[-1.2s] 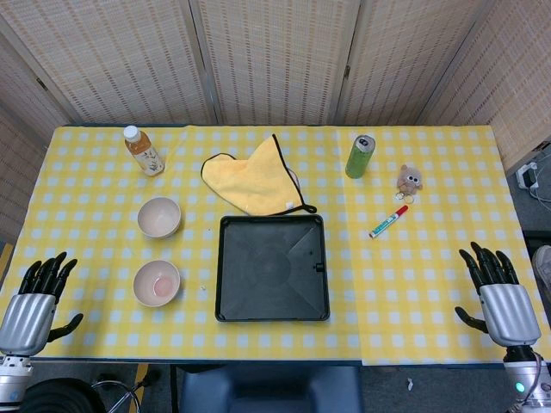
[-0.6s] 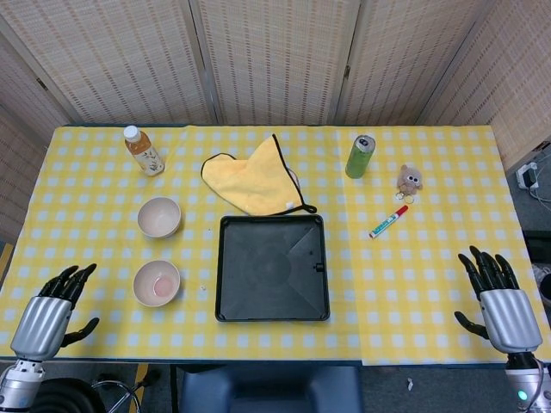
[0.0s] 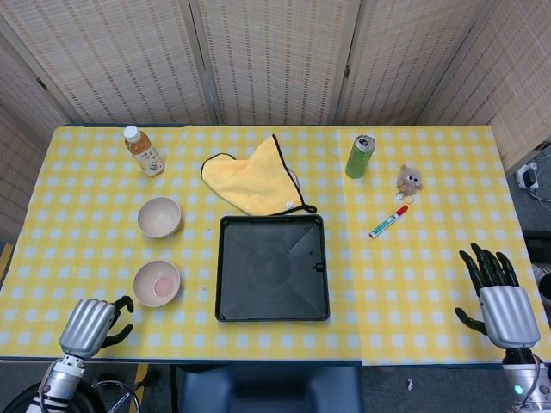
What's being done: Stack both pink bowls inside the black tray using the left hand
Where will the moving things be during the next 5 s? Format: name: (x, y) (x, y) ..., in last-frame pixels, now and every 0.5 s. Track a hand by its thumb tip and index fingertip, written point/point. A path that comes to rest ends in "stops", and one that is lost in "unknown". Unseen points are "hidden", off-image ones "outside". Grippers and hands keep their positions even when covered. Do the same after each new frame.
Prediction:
pink bowl with inner print: (157, 283) (157, 283) (157, 283) (162, 281) (165, 277) (192, 272) (225, 268) (242, 263) (247, 255) (255, 250) (255, 250)
left robot hand: (131, 326)/(132, 311) (145, 316)/(148, 301) (152, 308)/(155, 293) (161, 305)/(160, 300) (163, 302)/(162, 297) (188, 296)/(189, 287) (219, 289)/(224, 277) (239, 283)/(246, 272) (247, 277)/(256, 265) (237, 272)/(246, 256) (187, 247)/(190, 229)
right robot hand: (456, 309)/(461, 251) (458, 307)/(463, 250) (459, 307)/(464, 250) (461, 306)/(466, 249) (459, 307)/(463, 249) (458, 311)/(462, 253) (461, 316)/(465, 257) (472, 316)/(480, 256) (479, 315)/(491, 254) (478, 316)/(490, 255) (474, 318)/(484, 257)

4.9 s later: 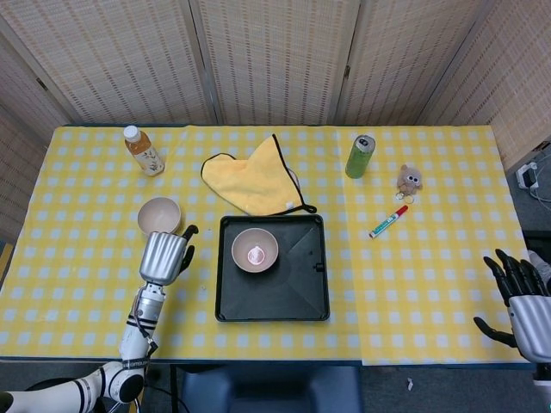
plain pink bowl: (159, 217) (159, 217) (159, 217) (161, 217) (167, 215) (200, 229) (238, 244) (250, 245) (251, 247) stops
left robot hand: (192, 247)/(195, 230) (169, 247)/(169, 225) (160, 241)/(160, 224) (163, 238)/(162, 225) (167, 236)/(165, 223) (195, 251)/(196, 236) (229, 264)/(234, 250) (243, 264)/(247, 250) (244, 266)/(249, 252) (246, 267)/(252, 252) (237, 268)/(247, 246)
right robot hand: (475, 318)/(485, 257) (472, 317)/(480, 257) (472, 317)/(480, 257) (472, 317)/(480, 256) (468, 319)/(473, 258) (466, 324)/(470, 264) (466, 328)/(469, 267) stops

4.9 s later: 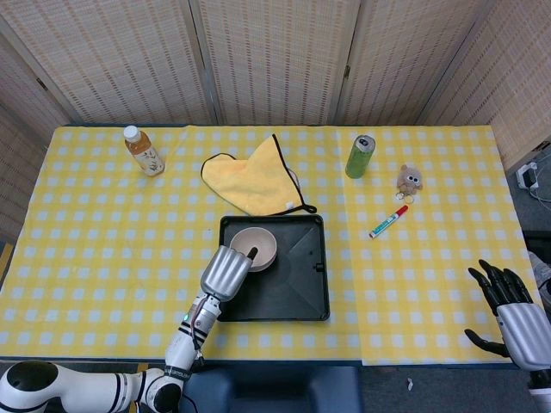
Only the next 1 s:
left robot hand: (245, 268)/(255, 250) (202, 264)/(214, 232) (113, 313)/(108, 263)
right robot hand: (466, 330)/(469, 269) (463, 330)/(467, 268) (454, 330)/(455, 271)

